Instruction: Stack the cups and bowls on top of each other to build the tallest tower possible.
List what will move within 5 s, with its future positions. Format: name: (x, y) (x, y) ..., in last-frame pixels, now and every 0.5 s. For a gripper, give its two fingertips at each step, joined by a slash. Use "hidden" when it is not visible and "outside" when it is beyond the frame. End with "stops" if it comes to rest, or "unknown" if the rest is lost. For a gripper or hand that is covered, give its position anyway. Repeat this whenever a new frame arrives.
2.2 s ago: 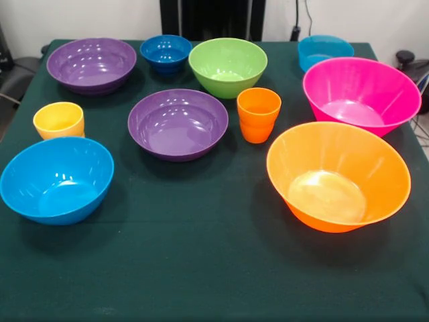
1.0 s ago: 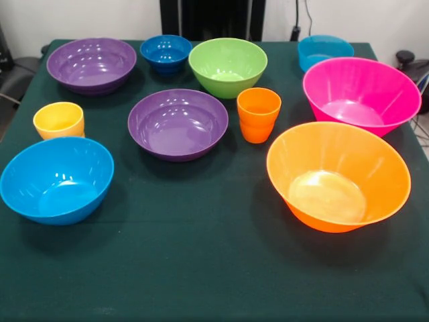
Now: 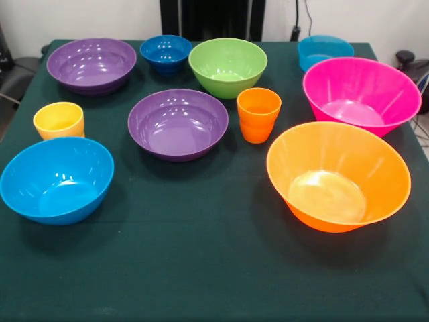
gripper: outside outside outside (390, 25)/(369, 20) (366, 54)/(348, 46) (355, 66)/(339, 57) (368, 55)/(353, 46) (354, 66)/(340, 56) (345, 67)/(331, 58) (348, 65)/(334, 56) (345, 65)/(331, 57)

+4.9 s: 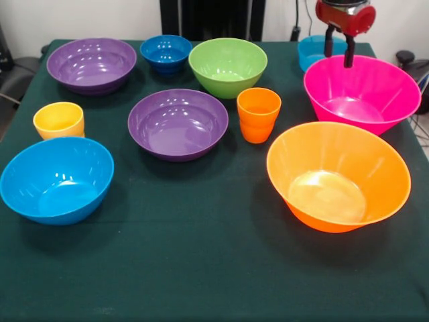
large pink bowl: (362, 95) (362, 95) (362, 95) (362, 95) (359, 92) (340, 78) (327, 65) (328, 63) (338, 70) (354, 82) (354, 82)
translucent light blue bowl: (326, 56) (326, 56) (326, 56) (326, 56) (326, 56) (327, 53) (330, 48) (332, 46) stops
gripper: (346, 66)/(331, 57) (344, 64)/(329, 56) (341, 63)/(325, 55) (337, 64)/(321, 56) (323, 73)/(309, 65) (308, 83)/(295, 73) (301, 88)/(289, 78) (293, 83)/(293, 83) (299, 76)/(299, 76) (317, 46)/(317, 46) (325, 36)/(325, 36)

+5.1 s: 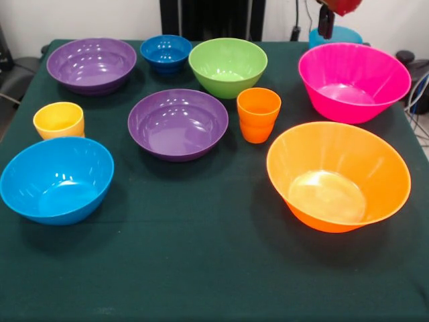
large pink bowl: (354, 82) (354, 82) (354, 82) (354, 82) (354, 82) (354, 82) (354, 82) (350, 81) (341, 79) (334, 78) (343, 83)
gripper: (325, 36)/(325, 36) (332, 42)/(318, 32) (327, 43)/(313, 32) (314, 49)/(301, 37) (301, 57)/(290, 45) (306, 64)/(295, 52) (318, 66)/(305, 55) (318, 73)/(306, 62) (318, 76)/(306, 65) (321, 74)/(308, 64) (323, 66)/(309, 56)

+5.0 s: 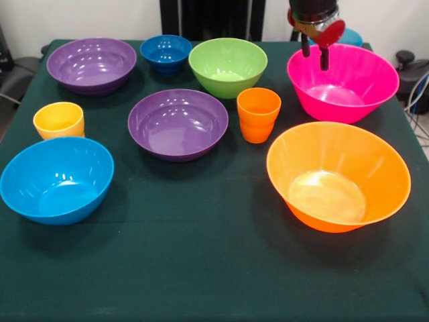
gripper: (322, 66)/(309, 56) (328, 60)/(314, 50) (325, 63)/(311, 53) (310, 73)/(297, 62) (306, 70)/(294, 59) (308, 69)/(295, 58) (310, 70)/(297, 58) (307, 71)/(294, 60) (303, 72)/(290, 61) (301, 73)/(287, 62) (299, 76)/(285, 65)

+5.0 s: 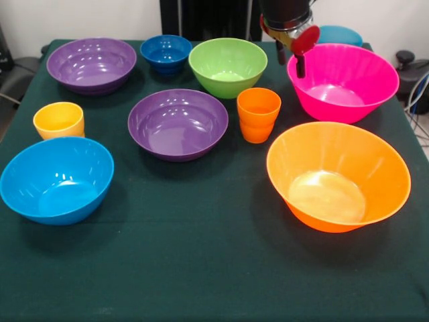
large pink bowl: (343, 83) (343, 83) (343, 83) (340, 83) (338, 82) (340, 83) (343, 85) (347, 82) (343, 74) (344, 70) (348, 57)
gripper: (299, 76)/(285, 65) (300, 80)/(287, 70) (304, 88)/(290, 79) (308, 89)/(294, 80) (307, 89)/(294, 81) (306, 89)/(294, 81) (302, 85)/(296, 82) (301, 72)/(301, 72) (300, 59)/(300, 59) (307, 51)/(307, 51) (316, 17)/(316, 17)

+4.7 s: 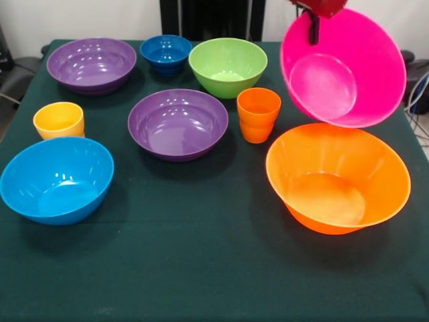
large pink bowl: (343, 68) (352, 50) (353, 65) (337, 100) (324, 124) (324, 134) (350, 140) (380, 135) (397, 131) (401, 130) (400, 130)
large orange bowl: (338, 178) (338, 178) (338, 178) (338, 178) (337, 176) (333, 168) (332, 166) (335, 163) stops
gripper: (310, 45)/(310, 45) (317, 12)/(317, 12) (321, 28)/(321, 28) (307, 64)/(307, 64) (280, 99)/(280, 99) (263, 122)/(263, 122) (295, 117)/(295, 117) (328, 103)/(328, 103) (352, 107)/(352, 107) (346, 114)/(346, 114) (346, 116)/(346, 116)

